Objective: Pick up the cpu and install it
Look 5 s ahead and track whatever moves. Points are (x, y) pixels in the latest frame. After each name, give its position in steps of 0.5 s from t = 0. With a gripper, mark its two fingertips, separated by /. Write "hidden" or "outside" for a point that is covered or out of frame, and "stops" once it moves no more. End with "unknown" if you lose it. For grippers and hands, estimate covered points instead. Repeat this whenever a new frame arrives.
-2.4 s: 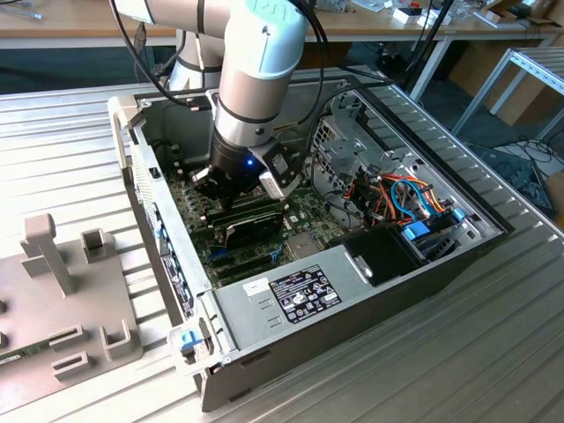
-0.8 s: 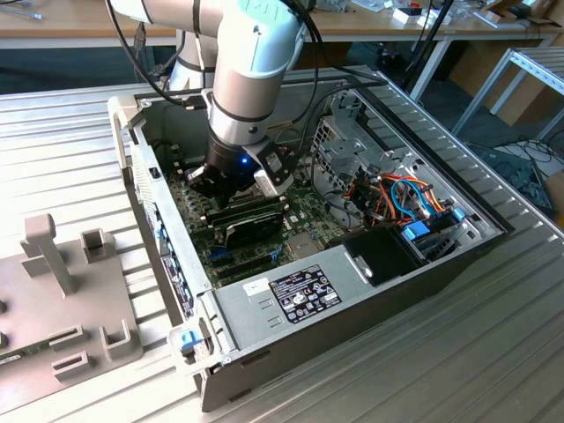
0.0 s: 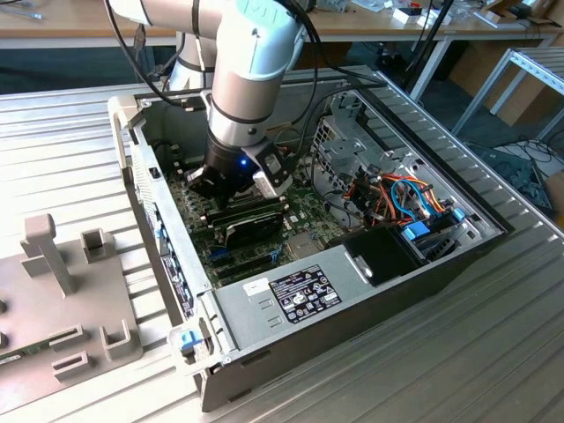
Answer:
gripper: (223, 202)/(223, 202) (223, 202)/(222, 202) (223, 202)/(223, 203) (223, 203)/(223, 203) (223, 203)/(223, 203) (223, 203)/(223, 203) (224, 203)/(223, 203) (224, 202)/(223, 202) (224, 201)/(224, 201) (224, 196)/(224, 196) (225, 191)/(225, 191)

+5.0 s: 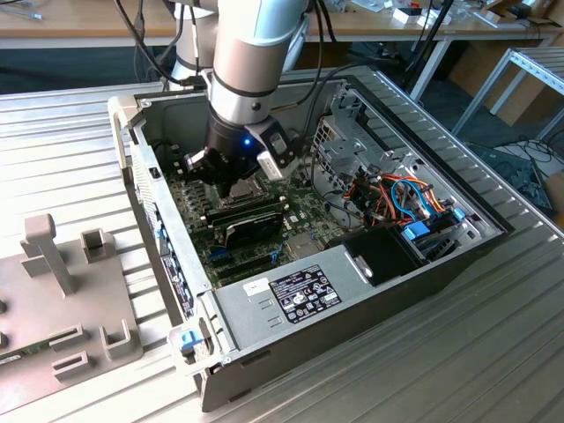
gripper: (225, 191)/(225, 191) (225, 186)/(225, 186) (226, 187)/(226, 187) (229, 187)/(229, 187) (233, 185)/(233, 185) (241, 186)/(240, 186) (245, 184)/(244, 184) (247, 181)/(246, 181) (248, 177)/(248, 177) (251, 169)/(251, 169) (253, 161)/(253, 161)

